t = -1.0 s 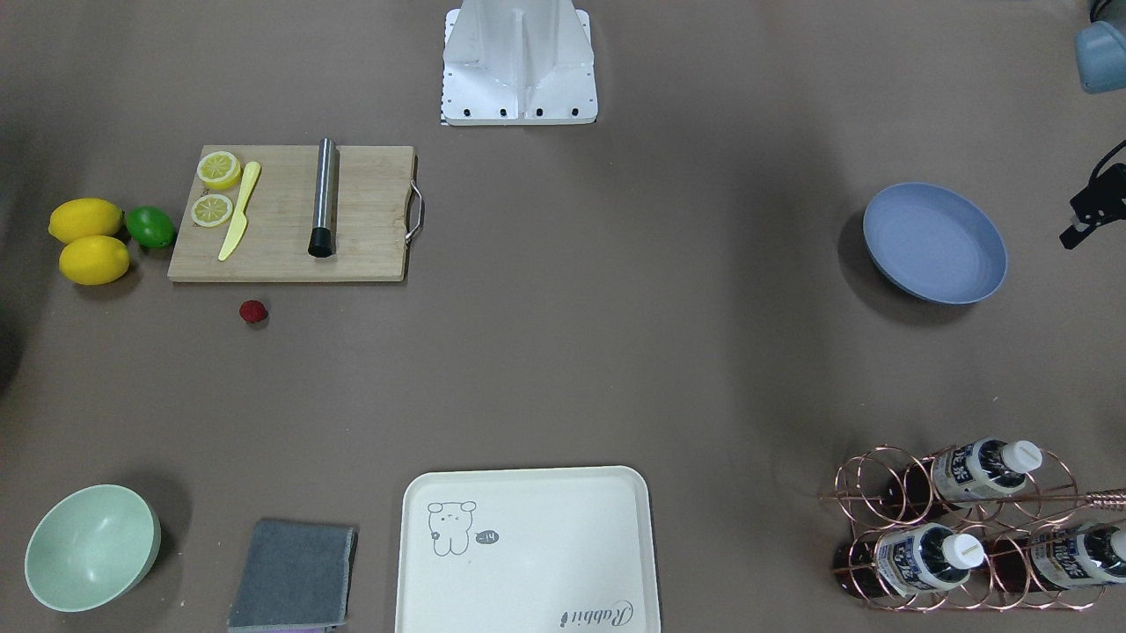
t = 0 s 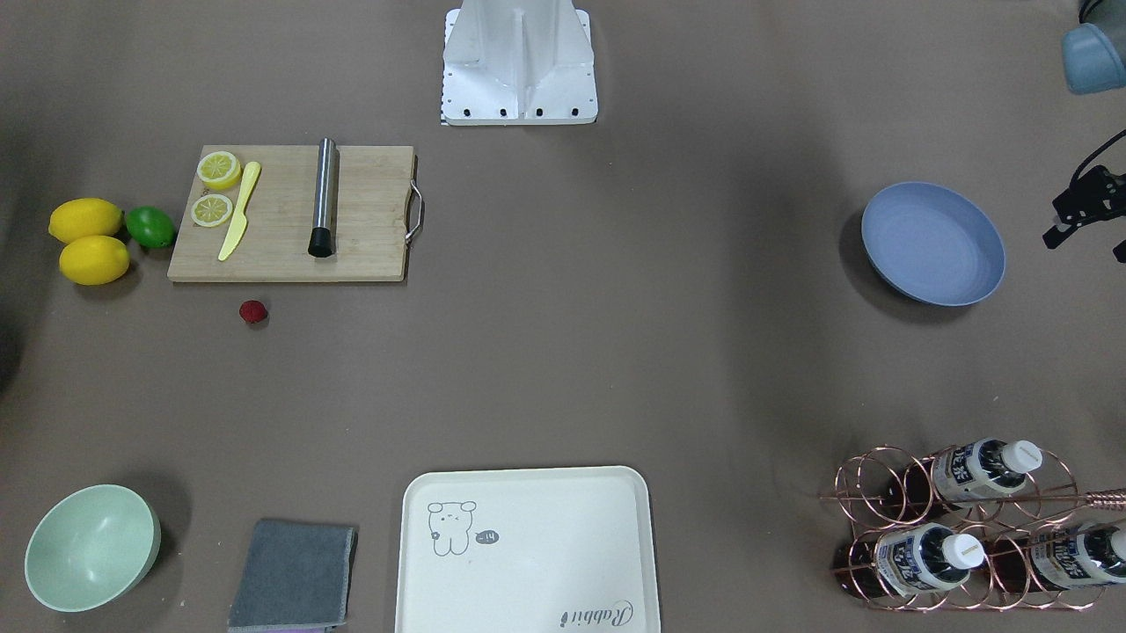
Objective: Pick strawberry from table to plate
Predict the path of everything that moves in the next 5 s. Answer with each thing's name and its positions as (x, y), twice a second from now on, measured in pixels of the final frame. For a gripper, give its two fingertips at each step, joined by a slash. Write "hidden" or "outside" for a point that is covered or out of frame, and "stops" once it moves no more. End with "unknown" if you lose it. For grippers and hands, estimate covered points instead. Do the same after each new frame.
blue plate: (934, 243) (934, 243) (934, 243) (934, 243) (934, 243) (934, 243) (934, 243) (933, 243) (912, 248) (813, 272) (717, 291)
robot's left gripper: (1116, 258)/(1050, 245) (1108, 253)/(1044, 240) (1096, 242)/(1035, 229) (1093, 240)/(1033, 227) (1070, 243)/(1013, 234) (1063, 259)/(1009, 249) (1045, 269)/(995, 261) (1024, 270)/(986, 263) (989, 265)/(984, 264) (923, 273)/(921, 273) (771, 287)/(769, 287)
robot's right gripper: outside outside outside outside outside outside outside outside outside (29, 313)/outside (170, 332)/(103, 341)

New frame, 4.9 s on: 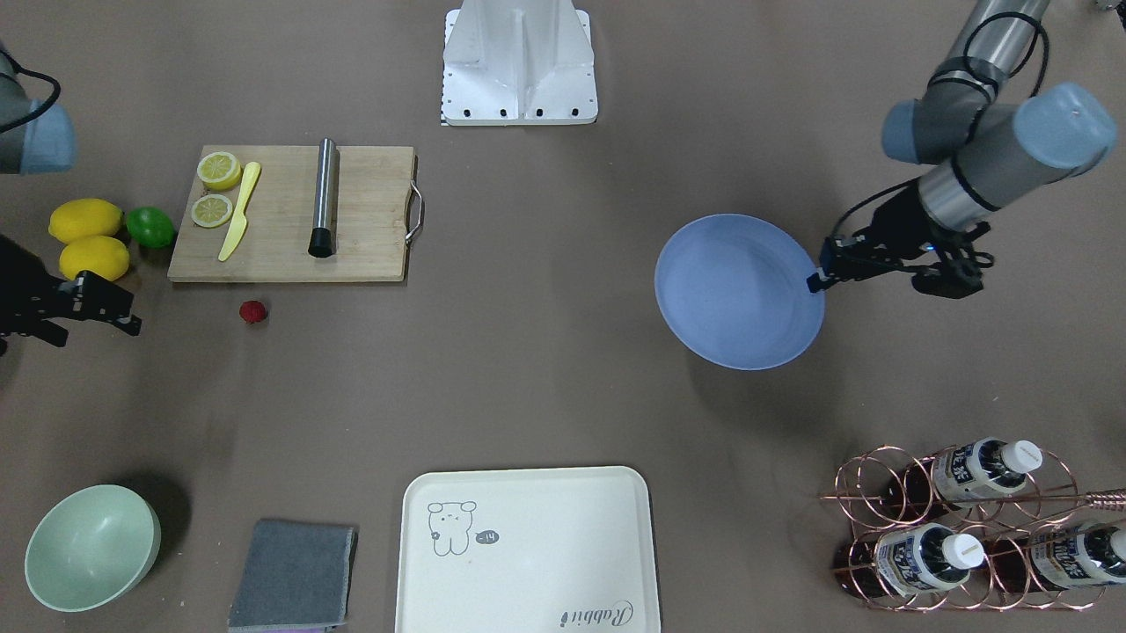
blue plate: (739, 290) (655, 292) (570, 294) (527, 297) stops
red strawberry: (253, 311) (253, 311) (253, 311) (273, 309) (312, 305) (351, 300) (417, 297) (495, 294) (534, 292) stops
robot's left gripper: (811, 288)/(809, 288) (663, 285)/(661, 285) (608, 278)/(605, 279) (599, 280)/(597, 281) (606, 278)/(582, 280) (649, 288)/(598, 291) (747, 322)/(695, 320) (813, 341)/(765, 337) (918, 346)/(868, 342) (1092, 329)/(1035, 320) outside/(1113, 289)
robot's right gripper: (136, 330)/(68, 340) (246, 330)/(181, 336) (289, 322)/(227, 327) (291, 317)/(234, 321) (284, 318)/(241, 321) (335, 312)/(313, 314) (484, 290)/(462, 290) (534, 300)/(512, 300) (551, 296)/(497, 298) (380, 321)/(313, 325) outside

